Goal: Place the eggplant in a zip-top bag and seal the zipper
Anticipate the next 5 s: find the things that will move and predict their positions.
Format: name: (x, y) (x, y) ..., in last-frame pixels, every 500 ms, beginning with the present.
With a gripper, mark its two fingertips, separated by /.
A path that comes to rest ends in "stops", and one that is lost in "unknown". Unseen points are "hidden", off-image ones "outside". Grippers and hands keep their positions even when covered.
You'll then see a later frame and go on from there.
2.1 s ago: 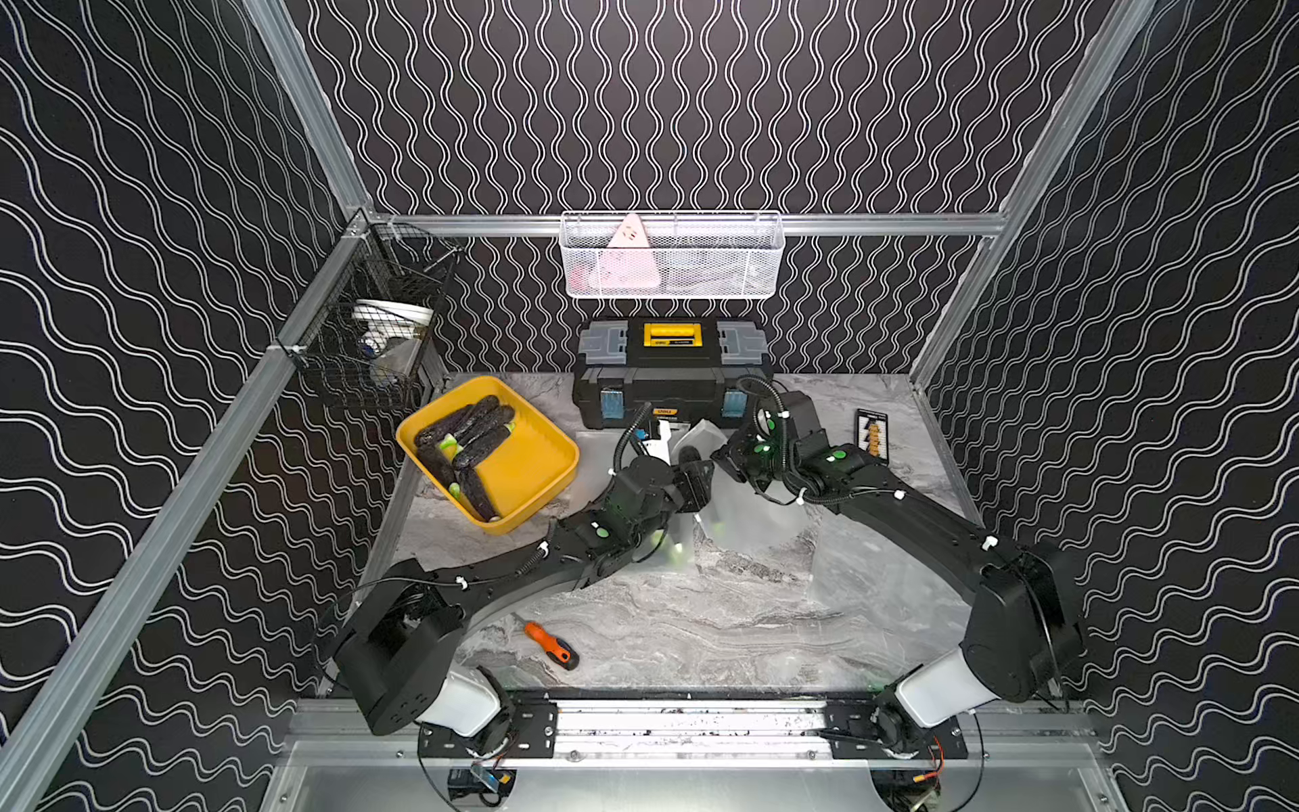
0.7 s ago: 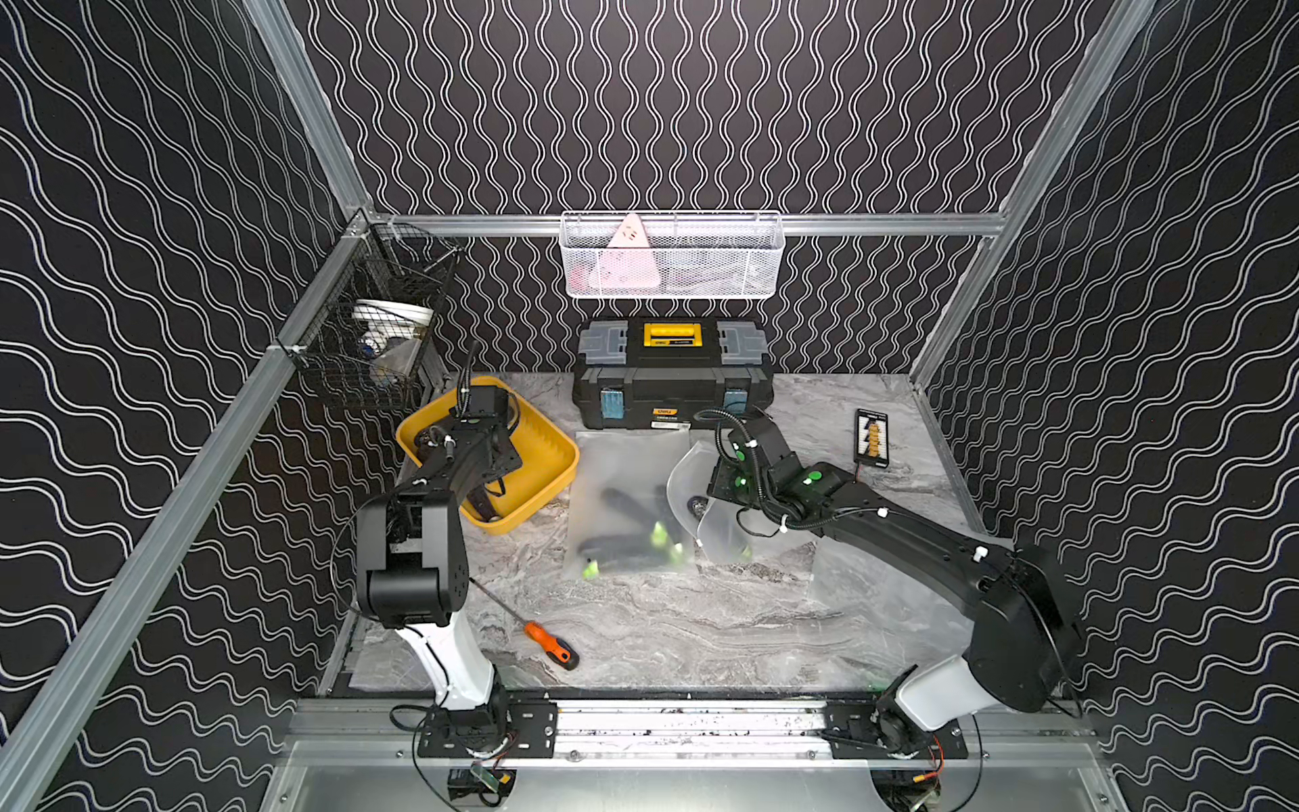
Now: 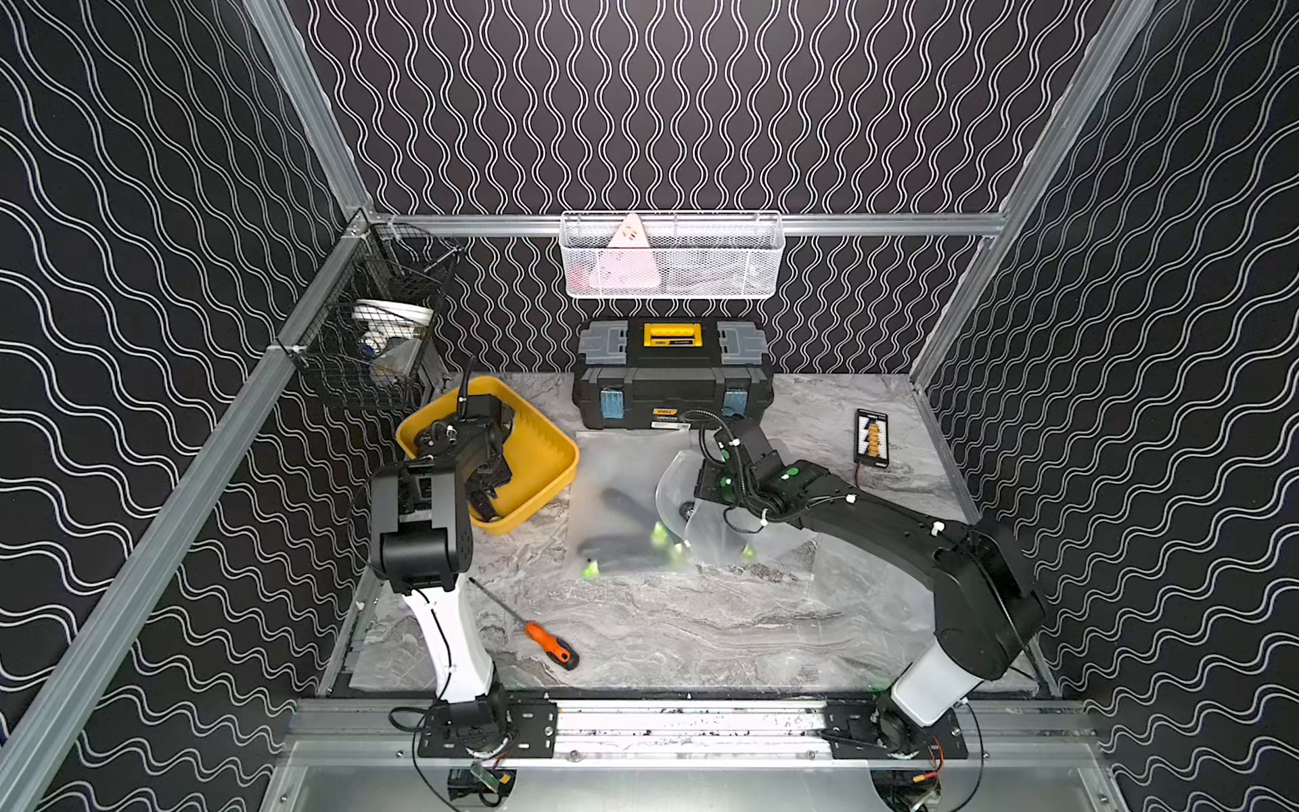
translucent zip-top bag: (729, 516) (729, 514) (730, 512) (734, 510) (743, 506) (741, 500) (737, 490) (733, 489) (733, 503) (738, 515) (739, 518)
dark eggplant with green stem: (481, 497) (484, 494) (543, 468) (638, 465) (681, 482) (692, 481) (702, 475) (708, 479) (713, 497) (716, 513) (717, 516)
robot's left gripper: (462, 493)/(488, 483) (470, 493)/(487, 487) (510, 445)/(527, 439) (634, 440)/(651, 435) (661, 452)/(679, 448) (655, 453)/(674, 448) (668, 462)/(695, 456) (600, 432)/(629, 420) (490, 468)/(519, 455) (460, 457)/(490, 448) (447, 442)/(481, 432)
robot's right gripper: (701, 480)/(702, 480) (703, 479)/(704, 479) (707, 475)/(708, 475) (707, 475)/(708, 475) (706, 469)/(706, 470) (700, 458)/(700, 458) (706, 448)/(706, 448) (714, 452)/(714, 453) (711, 474)/(712, 474) (707, 486)/(707, 487) (703, 492)/(704, 492)

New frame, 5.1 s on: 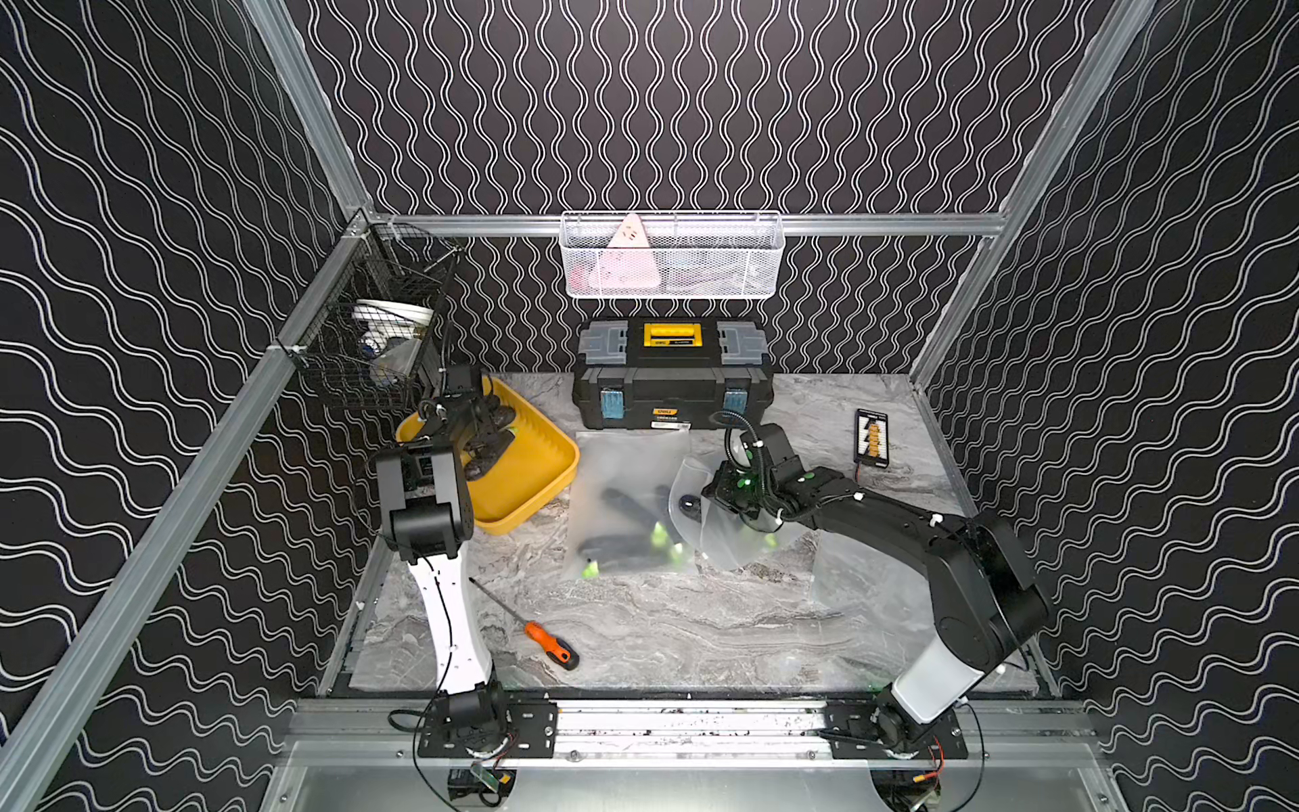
dark eggplant with green stem: (489, 453) (501, 463) (505, 467) (512, 475) (518, 482) (523, 469) (606, 447) (656, 485) (688, 512) (689, 518) (686, 506)
robot's left gripper: (448, 446)/(482, 437) (479, 459)/(509, 447) (484, 459)/(515, 448) (504, 468)/(535, 461) (510, 478)/(536, 474) (508, 460)/(528, 458) (606, 435)/(625, 432) (688, 494)/(707, 494) (687, 518)/(705, 518) (686, 513)/(712, 514) (659, 480)/(691, 476)
robot's right gripper: (703, 492)/(704, 492) (703, 491)/(703, 491) (705, 489)/(705, 489) (712, 490)/(712, 490) (713, 490)/(714, 491) (713, 485)/(714, 485) (709, 473)/(710, 474) (719, 470)/(719, 470) (718, 471)/(718, 472) (707, 492)/(707, 492) (708, 476)/(709, 476)

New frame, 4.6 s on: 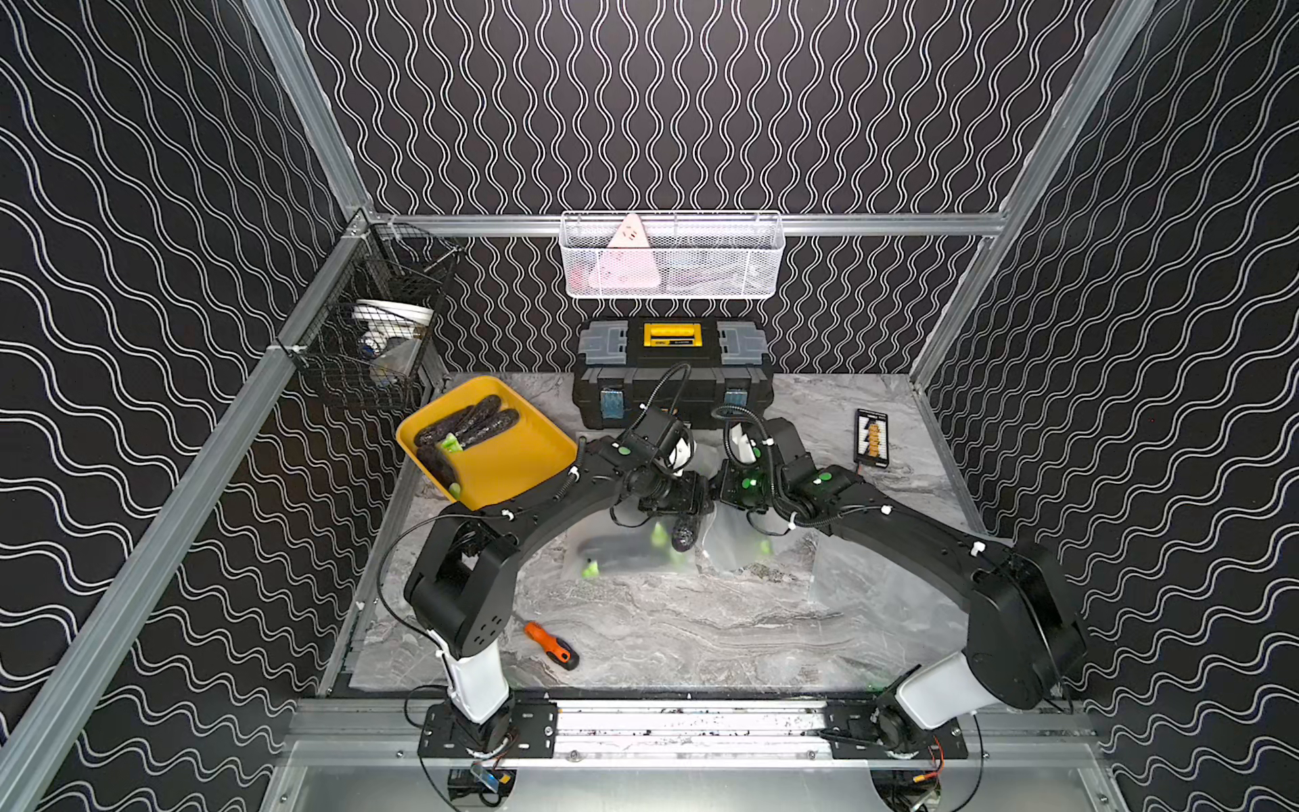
translucent zip-top bag: (753, 514) (747, 501) (749, 501) (749, 501) (747, 510) (745, 503) (747, 497) (744, 493) (738, 491) (736, 501) (733, 510)
dark eggplant with green stem: (688, 518) (686, 503) (688, 505) (692, 501) (694, 489) (694, 493) (701, 482) (704, 480) (714, 484) (717, 492) (716, 500)
robot's left gripper: (684, 508)/(713, 508) (654, 487)/(687, 484) (661, 523)/(689, 520) (678, 530)/(694, 528) (682, 521)/(701, 518) (675, 495)/(707, 492) (652, 514)/(686, 513) (663, 509)/(696, 507) (647, 479)/(679, 474) (503, 471)/(540, 460) (459, 470)/(494, 463)
robot's right gripper: (705, 487)/(705, 487) (710, 473)/(710, 473) (712, 475)/(712, 475) (712, 474)/(712, 475) (700, 485)/(701, 485) (705, 475)/(705, 475) (711, 469)/(712, 469) (708, 465)/(708, 465) (730, 455)/(730, 456) (717, 468)/(717, 468) (701, 477)/(701, 477)

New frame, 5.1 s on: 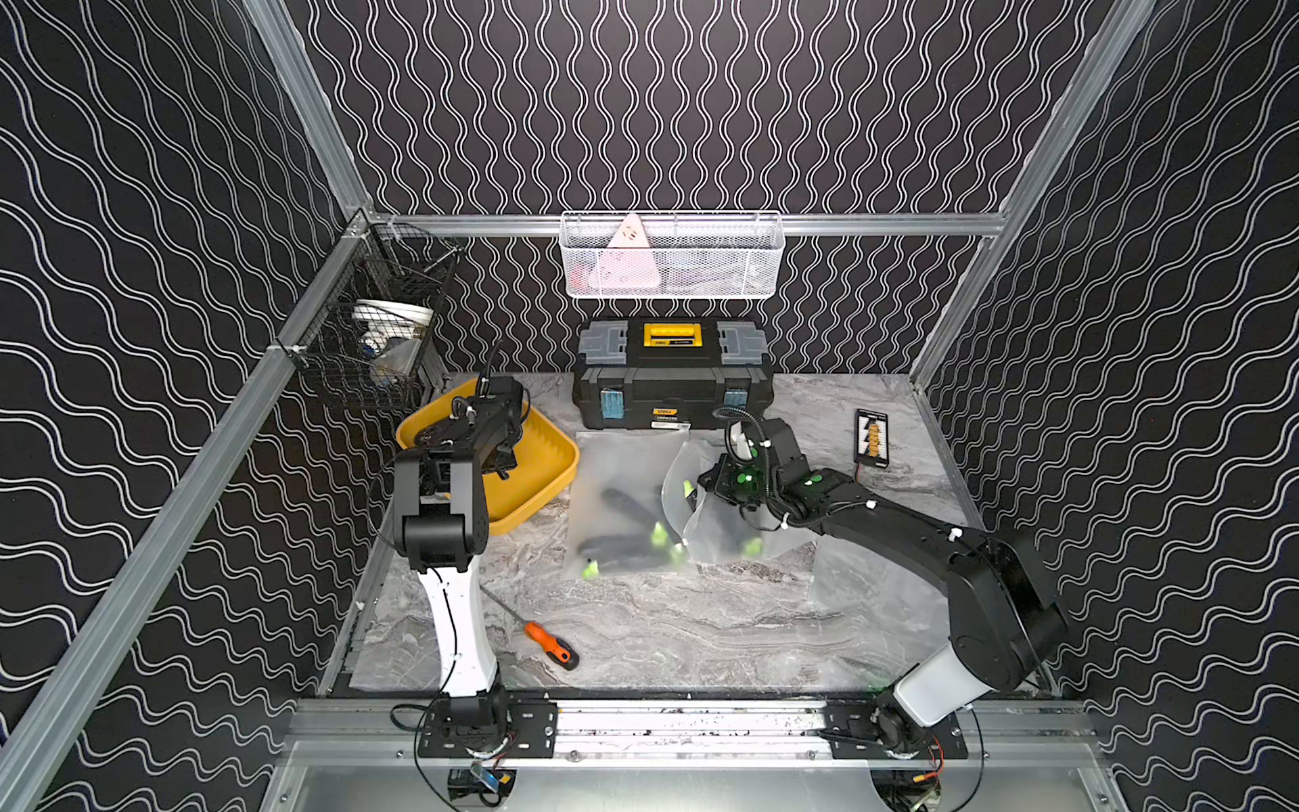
dark eggplant with green stem: (714, 501) (714, 505) (714, 505) (718, 503) (725, 501) (733, 503) (740, 502) (740, 505) (737, 516) (731, 512) (734, 505)
dark eggplant with green stem: hidden hidden hidden (455, 457) (493, 453) (576, 458) (654, 499) (688, 525) (691, 517) (686, 503) (706, 482)
robot's left gripper: (452, 474)/(487, 467) (436, 473)/(468, 467) (440, 472)/(464, 467) (449, 471)/(465, 466) (485, 461)/(501, 455) (572, 464)/(589, 459) (656, 506)/(672, 504) (680, 541)/(696, 542) (686, 529)/(702, 531) (680, 504)/(709, 505) (667, 489)/(690, 491)
robot's right gripper: (699, 480)/(699, 480) (697, 483)/(698, 483) (697, 485)/(697, 485) (702, 483)/(702, 484) (710, 484)/(710, 484) (720, 484)/(720, 485) (726, 483)/(727, 483) (723, 482)/(723, 483) (713, 500)/(713, 500) (703, 488)/(704, 488) (728, 468)/(728, 468)

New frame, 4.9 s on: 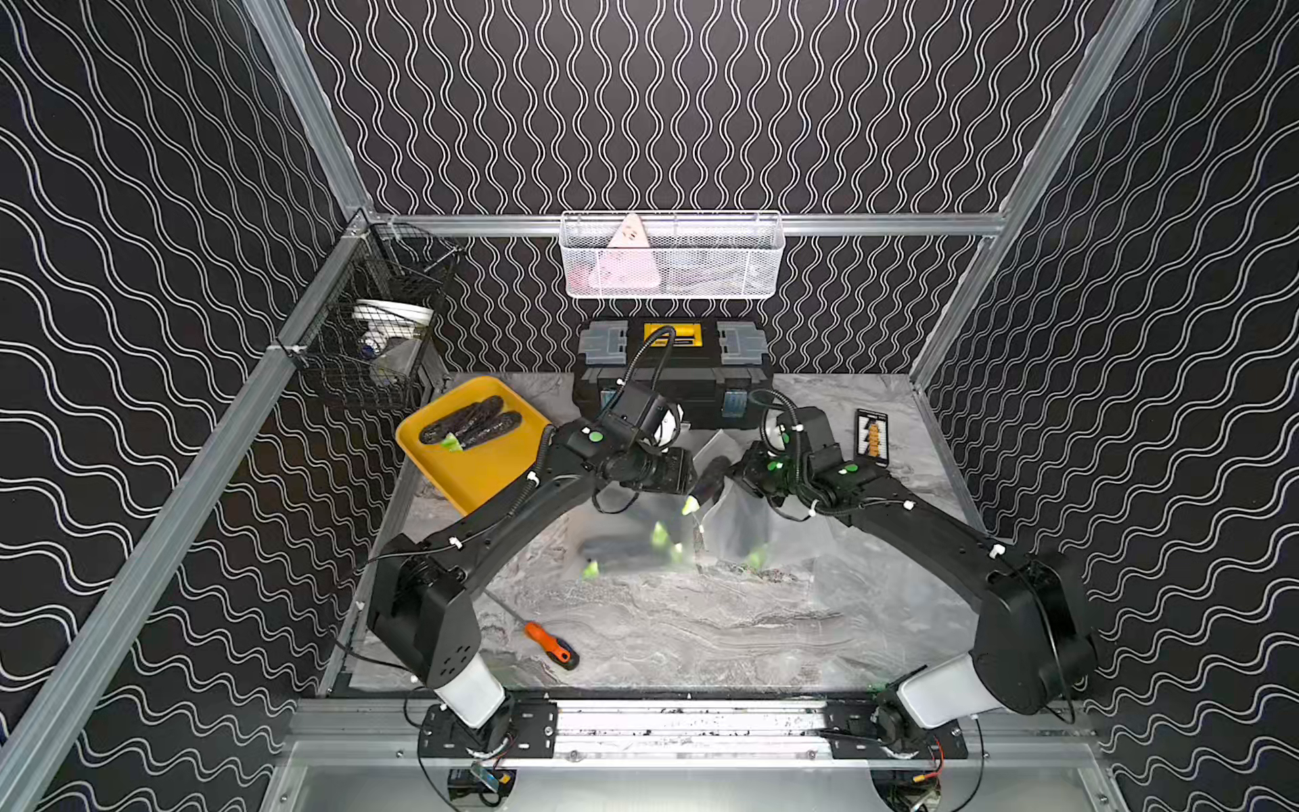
dark eggplant with green stem: (706, 483) (704, 477) (702, 479) (706, 484) (713, 490) (722, 496) (726, 499) (725, 499) (725, 501) stops
robot's left gripper: (670, 478)/(696, 480) (674, 497)/(693, 498) (690, 495)/(698, 495) (682, 489)/(704, 489) (669, 475)/(700, 478) (677, 495)/(699, 501) (691, 481)/(693, 482) (695, 458)/(697, 459) (700, 462)/(701, 463) stops
robot's right gripper: (726, 472)/(726, 472) (724, 467)/(725, 467) (714, 471)/(714, 471) (708, 463)/(708, 464) (735, 450)/(735, 451) (742, 438)/(742, 438) (744, 435)/(745, 435) (760, 420)/(776, 433) (739, 427)/(751, 420) (716, 453)/(723, 437) (711, 456)/(719, 433)

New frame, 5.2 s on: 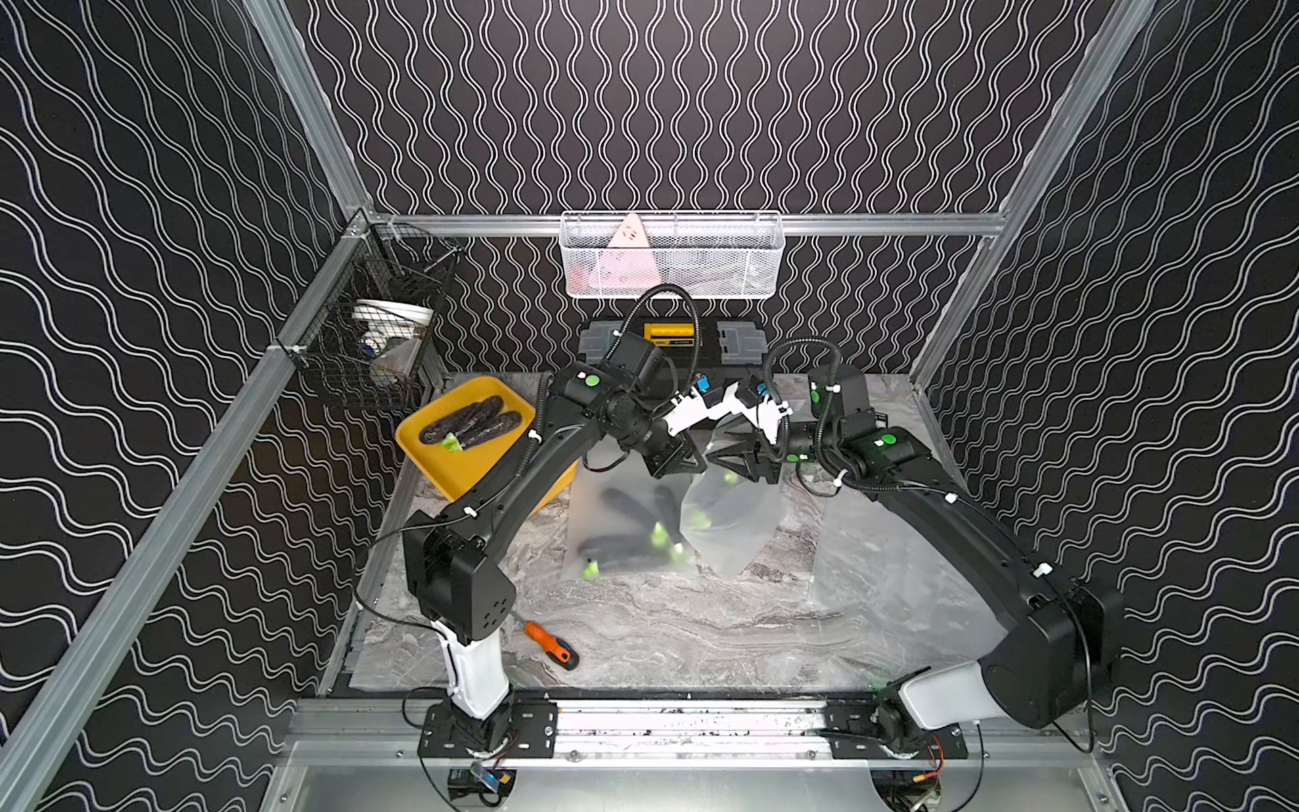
robot's right gripper: (708, 456)/(715, 433) (713, 458)/(719, 432) (708, 462)/(711, 438) (708, 462)/(709, 450) (713, 460)/(713, 457) (722, 459)/(726, 440) (715, 461)/(719, 435) (716, 467)/(718, 440) (714, 477)/(714, 450) stops

